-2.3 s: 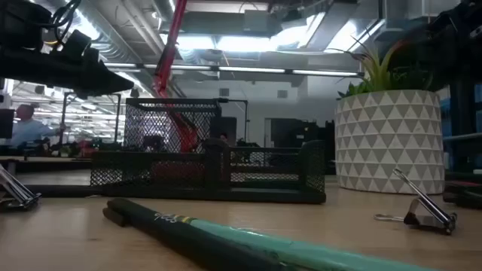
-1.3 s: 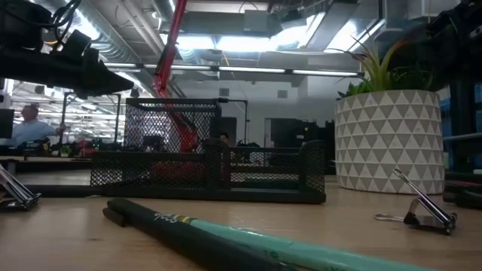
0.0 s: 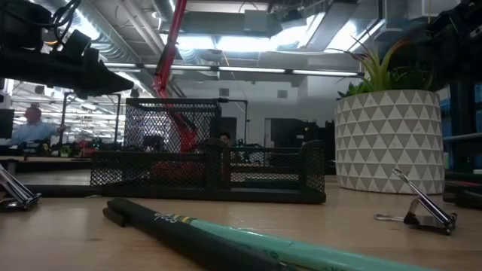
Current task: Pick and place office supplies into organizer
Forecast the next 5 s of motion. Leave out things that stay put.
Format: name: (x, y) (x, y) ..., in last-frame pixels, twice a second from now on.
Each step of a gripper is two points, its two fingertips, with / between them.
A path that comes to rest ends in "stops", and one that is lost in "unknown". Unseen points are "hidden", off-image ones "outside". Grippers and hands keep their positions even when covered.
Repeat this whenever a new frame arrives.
robot's left gripper: (131, 86)/(132, 85) (131, 86)/(132, 85) (131, 86)/(132, 85) (130, 87)/(132, 85) (135, 79)/(134, 75) (129, 40)/(117, 29) (142, 45)/(130, 36) (83, 98)/(69, 86) outside outside outside

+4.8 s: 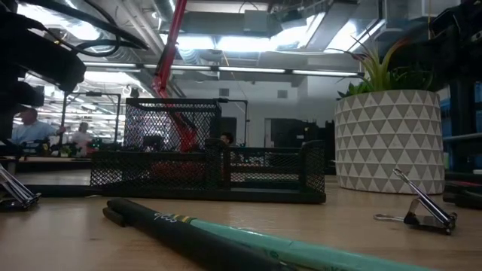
black pen: (57, 190) (57, 190) (57, 190) (57, 190) (58, 185) (65, 154) (98, 101) (134, 87) (166, 69) (183, 83) (184, 112)
robot's left gripper: outside outside outside outside outside outside (68, 97)/(68, 97) (106, 79)/(105, 79) (147, 58)/(147, 58) (167, 70)/(166, 71) (168, 92)/(168, 92)

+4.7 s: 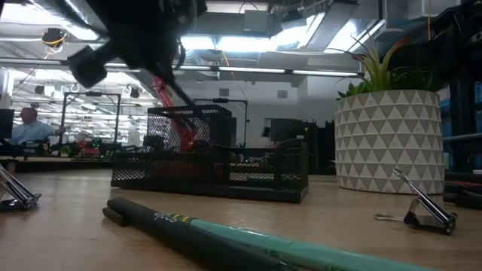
black pen: (183, 96) (185, 123) (182, 128) (181, 132) stops
black binder clip: (14, 193) (14, 193) (14, 193) (14, 193) (14, 193) (14, 193) (13, 193) (11, 193) (42, 170) (122, 124) (145, 144)
robot's left gripper: (169, 80)/(168, 81) (167, 95)/(164, 97) (169, 87)/(161, 93) (142, 63)/(134, 66) (66, 61)/(47, 64) (12, 128)/outside (9, 153)/outside (11, 172)/outside (17, 168)/(17, 168) (122, 113)/(122, 113) (146, 128)/(146, 128)

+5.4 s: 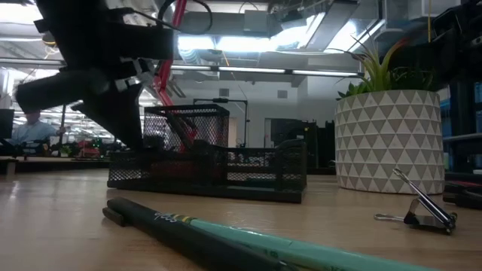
black binder clip: (146, 160) (145, 165) (144, 171) stops
black binder clip: hidden hidden hidden hidden hidden hidden hidden hidden (112, 111) (132, 128) (151, 145)
robot's left gripper: (137, 148)/(137, 148) (135, 141)/(132, 145) (62, 93)/(55, 90) outside outside outside outside outside (132, 90)/(132, 90) (146, 129)/(146, 129) (140, 136)/(139, 135)

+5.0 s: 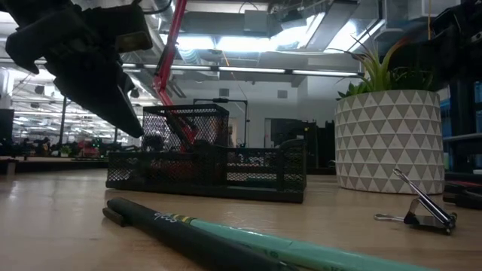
black binder clip: (151, 145) (159, 170) stops
red eraser: hidden hidden hidden hidden hidden hidden hidden hidden hidden (130, 130) (148, 141)
robot's left gripper: (140, 136)/(139, 135) (134, 118)/(130, 114) (126, 42)/(109, 20) outside outside outside outside outside (2, 138)/outside (147, 135)/(146, 135) (159, 150)/(158, 151)

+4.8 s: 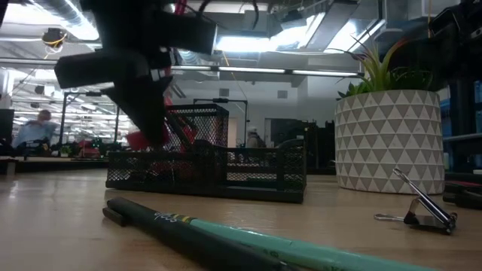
red eraser: (148, 138) (148, 147) (154, 166) (154, 166) (154, 166) (154, 166) (154, 166) (155, 166) stops
black pen with white logo: (194, 239) (194, 239) (194, 239) (194, 239) (194, 239) (194, 239) (194, 239) (195, 240) (196, 241) (210, 234) (232, 228)
green pencil: (301, 252) (301, 252) (301, 252) (301, 252) (301, 252) (301, 252) (301, 252) (301, 252) (301, 252) (318, 249) (340, 245)
robot's left gripper: (158, 141)/(158, 142) (160, 150)/(158, 152) (155, 138)/(151, 143) (167, 78)/(158, 77) (176, 90)/(161, 85) (146, 129)/(121, 125) (107, 150)/(45, 148) (141, 168)/(85, 173) (156, 212)/(105, 220) (130, 231)/(94, 243) (112, 244)/(100, 248)

